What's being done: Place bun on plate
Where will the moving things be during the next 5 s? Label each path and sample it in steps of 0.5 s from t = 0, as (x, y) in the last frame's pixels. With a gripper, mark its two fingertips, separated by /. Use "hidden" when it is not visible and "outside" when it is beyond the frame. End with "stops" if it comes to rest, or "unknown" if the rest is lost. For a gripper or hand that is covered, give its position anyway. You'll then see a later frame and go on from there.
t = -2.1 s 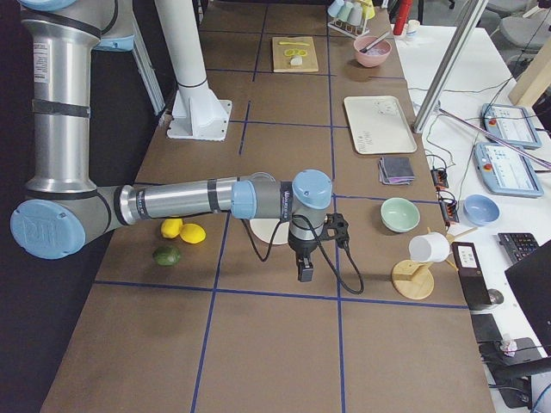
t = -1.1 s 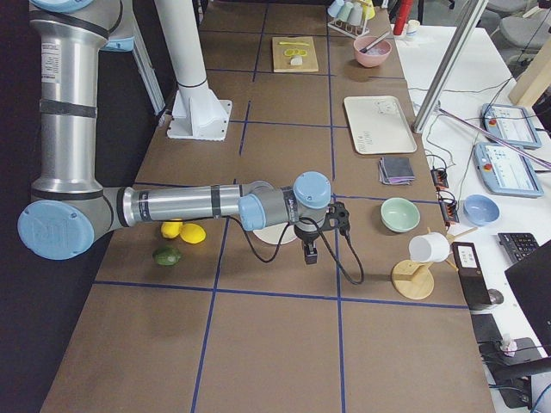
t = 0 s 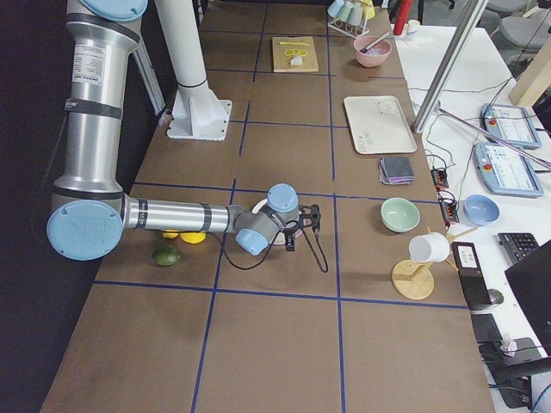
round cream plate: (275, 223) (285, 216) (294, 197) (303, 172) (308, 149) (302, 134) (296, 120) stops
robot's right gripper: (292, 224)/(292, 247) (288, 236)/(288, 243) (289, 235)/(289, 236) (301, 203)/(301, 205) (313, 157)/(313, 158) (305, 134)/(305, 135) (296, 134)/(296, 135) (296, 132)/(296, 137) (316, 138)/(316, 154) (339, 176)/(345, 196) (312, 235)/(321, 260)

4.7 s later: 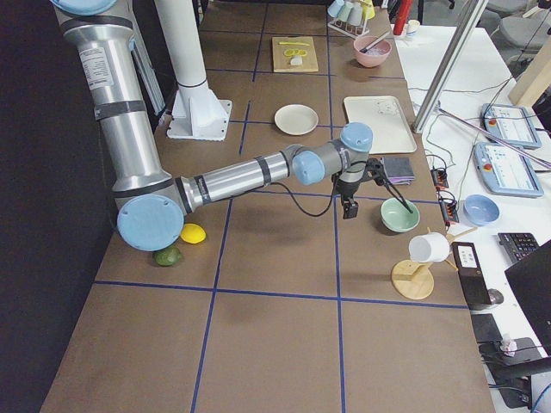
small white bun: (296, 61) (296, 61) (296, 61) (296, 61) (296, 61) (296, 61) (296, 61) (297, 61) (298, 62) (301, 80) (301, 99)
robot's left gripper: outside/(299, 0) outside/(300, 1) outside (312, 9)/(308, 16) (303, 36)/(301, 44) (294, 55)/(293, 63) (293, 57)/(292, 66) (292, 62)/(292, 66) (295, 65)/(294, 66) (301, 78)/(301, 79) (298, 105)/(298, 106)
robot's right gripper: (336, 195)/(345, 217) (296, 252)/(303, 279) (287, 256)/(290, 285) stops

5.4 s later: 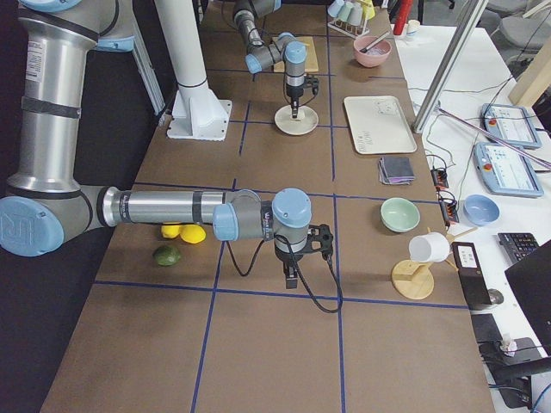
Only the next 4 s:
robot's left gripper: (294, 117)/(294, 119) (292, 121)/(292, 126) (296, 114)/(296, 126) (306, 94)/(305, 104) (314, 52)/(311, 60) (316, 15)/(311, 22) (303, 2)/(301, 9) (297, 2)/(297, 9) (297, 2)/(297, 10)

